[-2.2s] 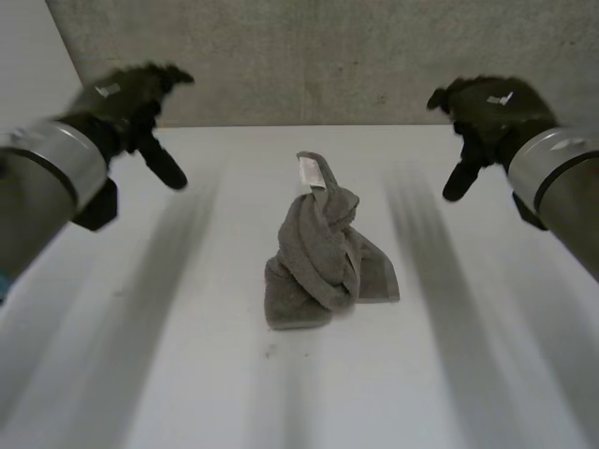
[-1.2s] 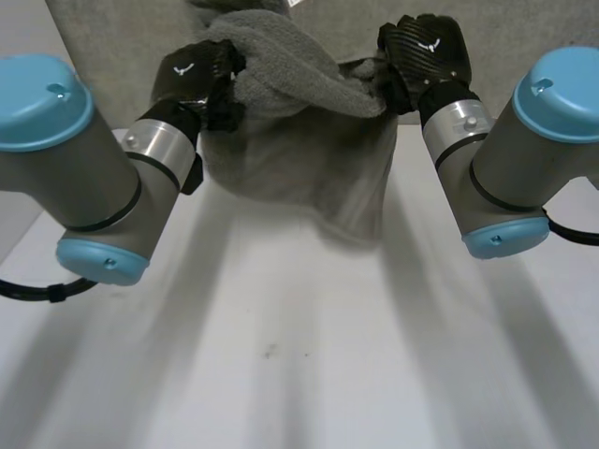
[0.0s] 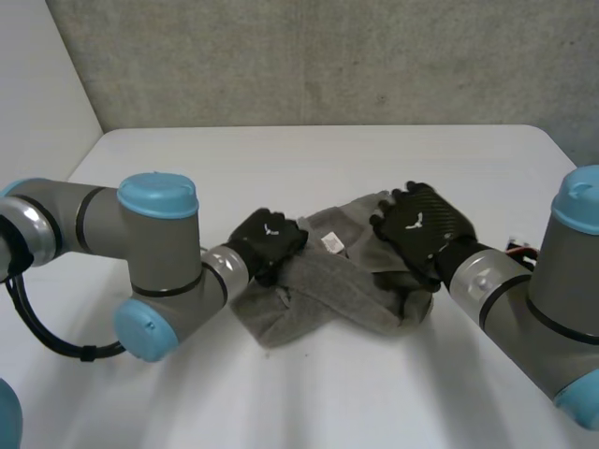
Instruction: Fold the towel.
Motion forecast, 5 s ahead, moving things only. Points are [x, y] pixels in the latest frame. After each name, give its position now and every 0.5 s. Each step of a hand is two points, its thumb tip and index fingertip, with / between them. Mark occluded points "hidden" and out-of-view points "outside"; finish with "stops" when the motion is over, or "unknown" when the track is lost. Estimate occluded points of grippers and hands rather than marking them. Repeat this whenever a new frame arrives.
grey towel: [335, 270] [296, 220] [256, 169] [282, 245] [281, 246] [281, 246] [281, 246] [281, 246] [283, 242] [291, 228] [295, 240]
left robot hand: [277, 278]/[306, 235] [239, 245]/[261, 205] [201, 212]/[216, 174] [191, 289]/[218, 225] [148, 326]/[181, 272] [133, 347]/[165, 287] [136, 348]/[166, 294] [140, 328]/[158, 289] [137, 319]/[153, 285] [124, 276]/[134, 250] [125, 270]/[133, 247]
right robot hand: [429, 286]/[373, 223] [430, 232]/[395, 185] [430, 177]/[417, 148] [460, 249]/[450, 220] [462, 252]/[452, 222] [461, 255]/[450, 223] [459, 256]/[448, 225] [459, 257]/[447, 227] [464, 253]/[451, 223] [484, 243]/[469, 214] [478, 282]/[458, 244]

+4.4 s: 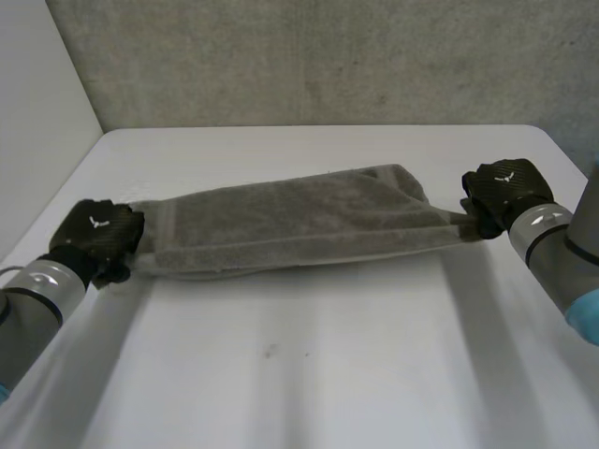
grey towel: [290, 225] [294, 237] [298, 249] [301, 259] [301, 257] [301, 254] [300, 252] [299, 250] [317, 266] [332, 266] [337, 260]
left robot hand: [124, 277]/[134, 251] [125, 272]/[133, 247] [126, 266]/[133, 244] [127, 262]/[133, 242] [128, 264]/[133, 243] [129, 266]/[134, 244] [130, 268]/[134, 246] [130, 269]/[134, 248] [124, 308]/[129, 285] [143, 285]/[148, 262] [158, 260]/[167, 223]
right robot hand: [485, 235]/[471, 208] [479, 275]/[460, 238] [474, 314]/[449, 268] [471, 345]/[442, 293] [477, 342]/[449, 293] [483, 339]/[457, 293] [489, 326]/[466, 288] [494, 307]/[475, 279] [557, 274]/[540, 255] [539, 248]/[522, 227] [512, 249]/[493, 218]

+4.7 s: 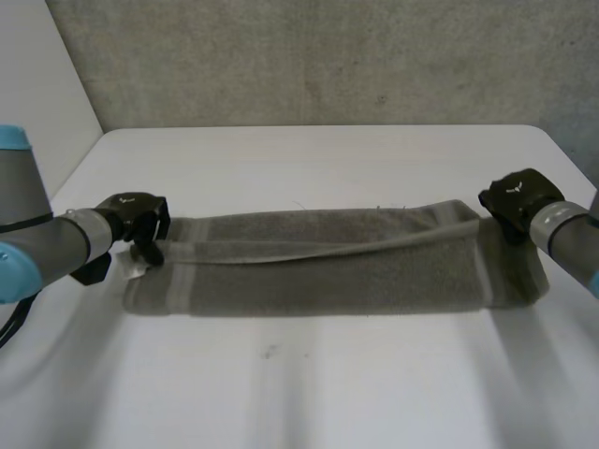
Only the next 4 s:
grey towel: [337, 262] [337, 258] [337, 255] [339, 252] [350, 254] [398, 261] [342, 263] stops
left robot hand: [157, 260]/[162, 237] [159, 259]/[170, 215] [161, 259]/[178, 193] [163, 260]/[185, 177] [166, 270]/[187, 187] [164, 271]/[185, 188] [186, 266]/[211, 180] [239, 277]/[268, 193] [270, 309]/[296, 233]
right robot hand: [511, 239]/[493, 215] [512, 256]/[493, 220] [513, 272]/[492, 226] [519, 284]/[498, 233] [545, 275]/[532, 249] [513, 178]/[504, 154] [317, 254]/[291, 208] [387, 266]/[363, 209] [435, 290]/[425, 261]

